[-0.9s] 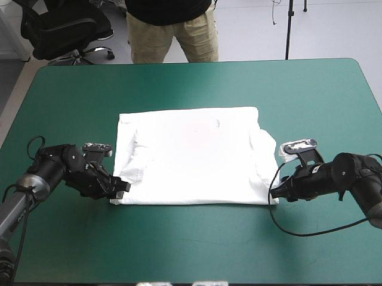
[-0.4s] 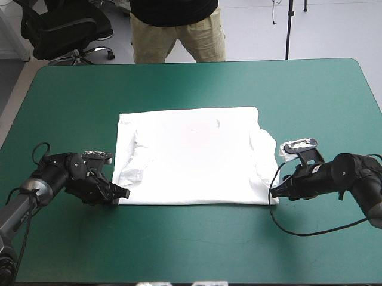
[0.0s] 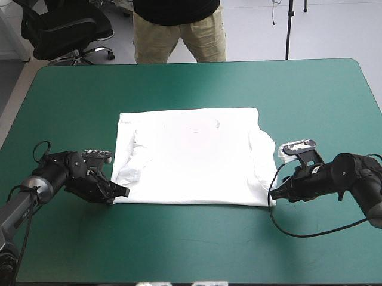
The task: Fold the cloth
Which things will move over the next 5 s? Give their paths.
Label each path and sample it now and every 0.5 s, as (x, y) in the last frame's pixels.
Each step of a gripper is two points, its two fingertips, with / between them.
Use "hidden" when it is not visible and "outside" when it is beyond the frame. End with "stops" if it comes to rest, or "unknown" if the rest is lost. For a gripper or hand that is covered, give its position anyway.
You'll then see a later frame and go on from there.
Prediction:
white cloth: (193, 157) (193, 157) (193, 158) (193, 169) (194, 160) (196, 152) (196, 145) stops
left gripper: (128, 192)/(116, 201) (131, 191)/(119, 200) (132, 190)/(120, 199) (124, 204)/(112, 211) (129, 173)/(117, 180) (134, 141)/(121, 148) (144, 119)/(131, 126) (170, 128)/(160, 135) (195, 137)/(188, 143) (196, 140)/(189, 148) (196, 141)/(189, 148)
right gripper: (270, 193)/(273, 199) (265, 201)/(268, 206) (258, 202)/(262, 207) (269, 214)/(272, 220) (263, 179)/(267, 185) (257, 143)/(262, 150) (255, 116)/(260, 123) (266, 120)/(270, 125) (276, 123)/(279, 128) (264, 135)/(267, 140) (253, 145)/(256, 150)

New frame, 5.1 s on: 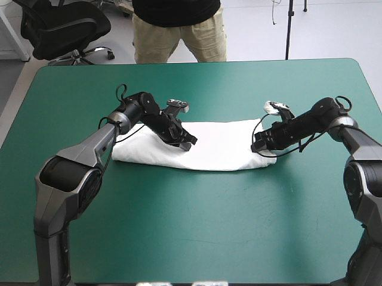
white cloth: (196, 145) (191, 143) (173, 141) (158, 143) (154, 143) (153, 143) (152, 143) (161, 143) (237, 146) (292, 151) (307, 156)
left gripper: (196, 141)/(189, 148) (188, 130)/(183, 135) (143, 120)/(139, 124) (111, 117)/(107, 123) (108, 116)/(104, 122) (111, 116)/(107, 122) (112, 116)/(109, 122) (112, 116)/(108, 122) (112, 115)/(108, 122) (106, 114)/(102, 121) (97, 113)/(93, 121)
right gripper: (251, 146)/(254, 151) (240, 131)/(243, 137) (193, 123)/(197, 129) (144, 131)/(148, 137) (147, 138)/(151, 144) (176, 142)/(179, 148) (181, 144)/(184, 149) (192, 140)/(195, 147) (262, 144)/(266, 150) (309, 147)/(314, 153) (319, 146)/(327, 155)

